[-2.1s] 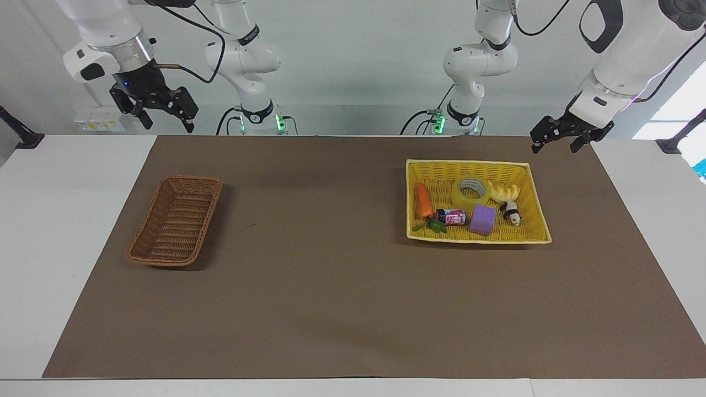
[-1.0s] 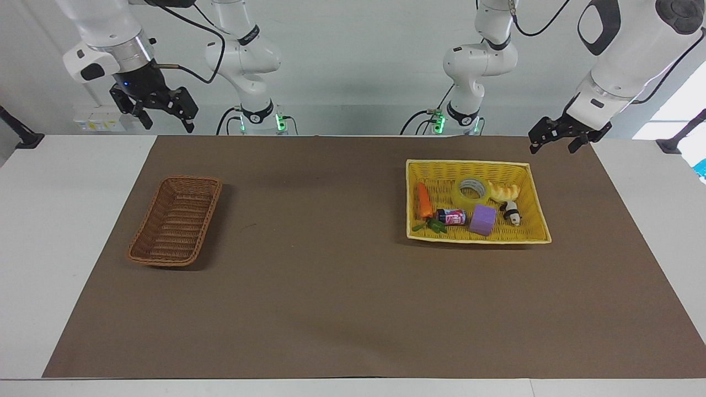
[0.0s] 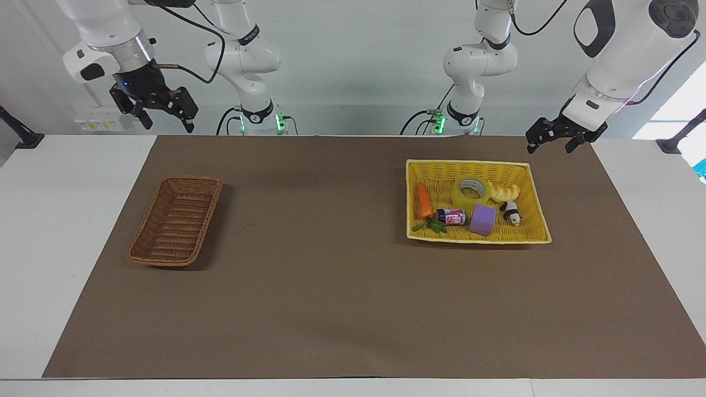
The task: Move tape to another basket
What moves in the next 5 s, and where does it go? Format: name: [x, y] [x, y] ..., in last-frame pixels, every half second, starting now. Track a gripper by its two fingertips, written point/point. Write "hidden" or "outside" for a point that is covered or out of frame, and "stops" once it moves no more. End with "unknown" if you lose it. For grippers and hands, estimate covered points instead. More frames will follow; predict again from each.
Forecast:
robot's left gripper: [531, 150]/[566, 149] [523, 153]/[557, 152] [508, 161]/[540, 160] [492, 170]/[522, 169] [482, 179]/[510, 178] [473, 185]/[500, 184] [473, 188]/[497, 187] [480, 189]/[490, 189] [477, 188]/[487, 188] [471, 186]/[477, 185] [480, 182]/[486, 181]

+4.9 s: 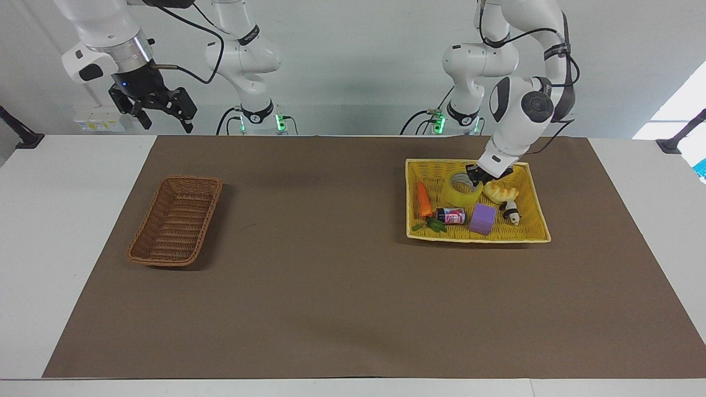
yellow tape roll: [462, 189] [477, 178] [472, 176] [413, 166] [373, 159] [341, 150] [305, 134] [300, 132] [299, 129] [280, 125] [208, 135]
robot's left gripper: [476, 184]/[483, 184] [493, 174]/[500, 174] [484, 172]/[490, 172] [435, 167]/[441, 169] [379, 156]/[384, 158] [341, 143]/[347, 144] [324, 133]/[330, 135] [317, 130]/[323, 132] [321, 124]/[344, 131] [383, 149]/[409, 149] [465, 172]/[492, 172]
robot's right gripper: [150, 126]/[189, 130] [153, 126]/[191, 129] [186, 128]/[221, 123] [220, 128]/[250, 117] [264, 135]/[289, 120] [289, 137]/[312, 121] [288, 134]/[310, 119] [294, 133]/[304, 127] [296, 131]/[296, 131] [289, 130]/[289, 130] [202, 136]/[202, 136]

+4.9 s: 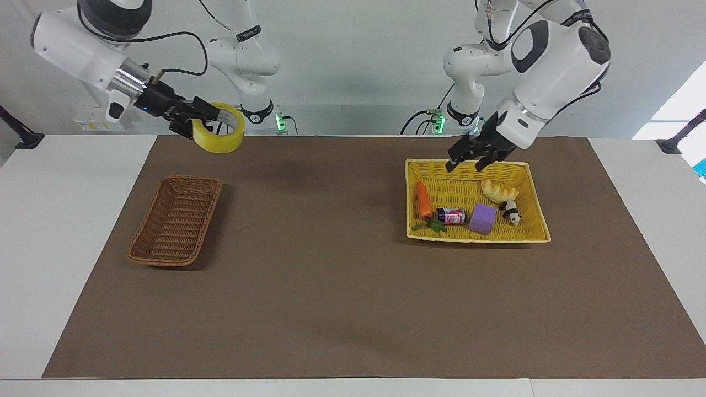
yellow tape roll: [218, 128] [169, 161] [161, 200] [169, 209] [176, 219] [177, 222] [172, 228] stops
robot's left gripper: [445, 168]/[472, 168] [505, 174]/[536, 171] [523, 166]/[555, 162] [531, 160]/[565, 157] [548, 146]/[583, 144] stops
robot's right gripper: [218, 134]/[218, 134] [171, 167]/[171, 167] [164, 206]/[164, 206] [174, 217]/[174, 217] [173, 222]/[179, 220] [160, 224]/[176, 216] [147, 226]/[170, 215] [136, 222]/[167, 213] [147, 191]/[184, 189] [144, 147]/[183, 149] [155, 141]/[194, 144]

